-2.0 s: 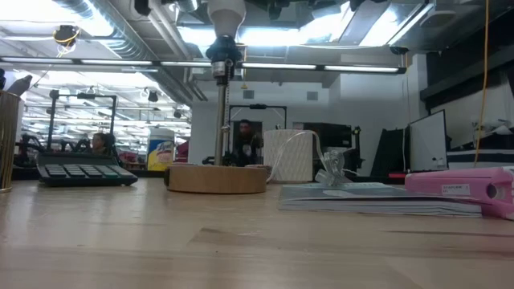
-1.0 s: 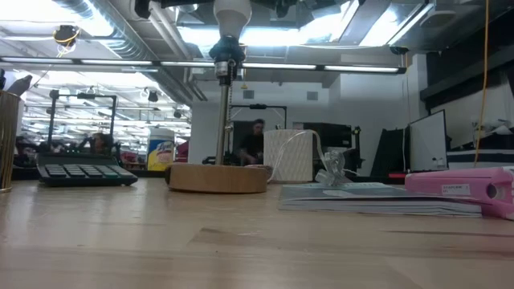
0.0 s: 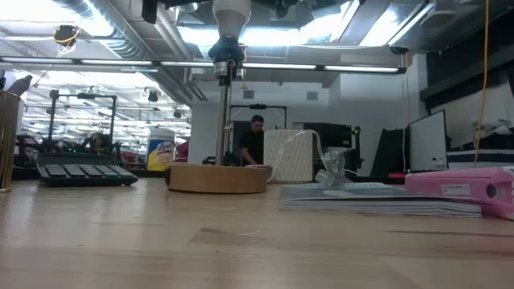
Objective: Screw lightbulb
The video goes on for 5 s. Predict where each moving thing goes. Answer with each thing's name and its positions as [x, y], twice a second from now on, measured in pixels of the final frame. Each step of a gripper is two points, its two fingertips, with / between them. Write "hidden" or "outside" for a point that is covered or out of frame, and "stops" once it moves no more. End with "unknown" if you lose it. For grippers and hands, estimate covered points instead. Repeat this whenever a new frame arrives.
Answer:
robot's left gripper: outside [211, 6]/[211, 6] [208, 16]/[208, 16] outside outside outside outside [208, 2]/[208, 2] [208, 15]/[208, 15] outside outside

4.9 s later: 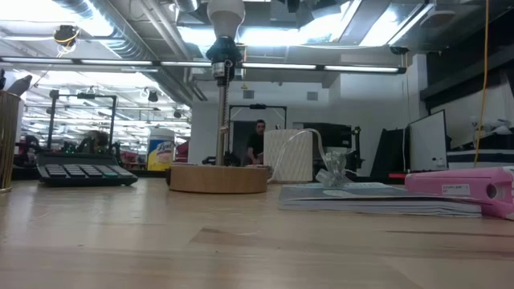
robot's left gripper: outside outside [209, 5]/[209, 5] [206, 13]/[206, 13] outside outside outside [209, 9]/[209, 9] [206, 4]/[206, 4] outside [210, 3]/[210, 3]
robot's right gripper: outside outside outside outside outside outside [237, 7]/[238, 8] [237, 12]/[237, 12] [237, 1]/[237, 1] [240, 0]/[240, 1] [237, 9]/[237, 9]

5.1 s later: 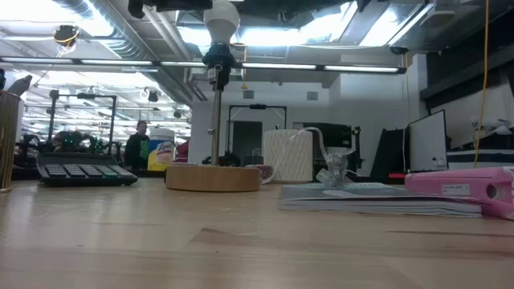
robot's left gripper: [210, 6]/[210, 6] [210, 8]/[210, 7] [203, 12]/[203, 12] [202, 13]/[202, 13] outside outside outside [205, 6]/[205, 6] [204, 11]/[204, 11] [196, 5]/[197, 5] outside
robot's right gripper: [235, 11]/[235, 12] [232, 12]/[233, 12] [232, 9]/[232, 9] [230, 1]/[230, 2] outside [243, 9]/[244, 9] [233, 24]/[233, 25] [234, 32]/[234, 32] [234, 27]/[234, 28] [234, 29]/[234, 29] [235, 20]/[235, 21]

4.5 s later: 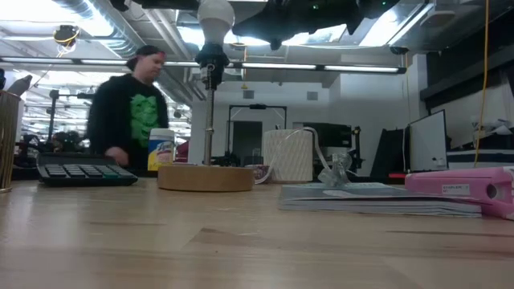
robot's left gripper: [196, 5]/[197, 5] outside [203, 4]/[203, 4] [193, 11]/[193, 11] outside [203, 10]/[203, 10] [196, 14]/[196, 14] [193, 16]/[194, 16] [181, 5]/[181, 5] outside [195, 8]/[196, 8]
robot's right gripper: [234, 29]/[234, 29] [235, 20]/[235, 21] [235, 12]/[235, 13] [233, 0]/[233, 1] [233, 2]/[233, 2] [228, 16]/[228, 17] [229, 16]/[229, 16] [229, 7]/[229, 8] outside [228, 11]/[228, 12] [229, 18]/[229, 19]

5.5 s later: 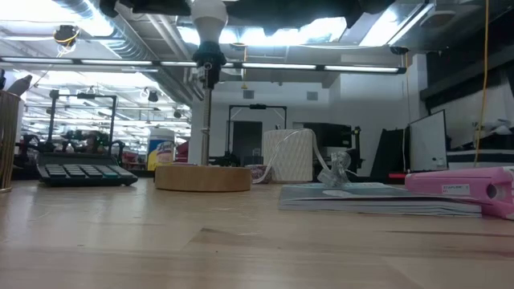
robot's left gripper: [189, 11]/[190, 11] [183, 5]/[183, 5] outside [199, 4]/[199, 4] [196, 6]/[196, 6] [191, 9]/[191, 9] outside [200, 1]/[200, 1] [194, 6]/[194, 6] [188, 10]/[188, 10] outside
robot's right gripper: [226, 6]/[226, 6] outside [236, 5]/[236, 6] [229, 15]/[229, 16] [225, 11]/[225, 12] outside outside [229, 15]/[229, 15] [225, 14]/[225, 15] outside outside

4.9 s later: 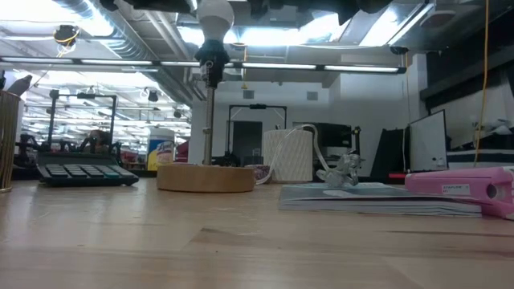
white light bulb: [215, 17] [215, 17] [215, 17] [213, 17] [214, 17] [216, 17] [216, 17] [215, 17] [204, 14] [204, 9] [204, 9]
lamp with round wooden base: [208, 136] [208, 136] [208, 136] [207, 136] [209, 136] [210, 136] [210, 136] [210, 136] [198, 136] stops
robot's left gripper: [188, 7]/[188, 7] outside [201, 6]/[201, 5] [197, 12]/[197, 12] [192, 16]/[192, 16] [190, 4]/[190, 4] outside [198, 9]/[198, 8] [189, 15]/[189, 15] [191, 13]/[191, 13] outside
robot's right gripper: outside outside [226, 15]/[226, 15] [222, 7]/[222, 8] [221, 1]/[221, 1] outside [229, 6]/[229, 7] [224, 17]/[224, 18] [221, 4]/[221, 5] outside outside

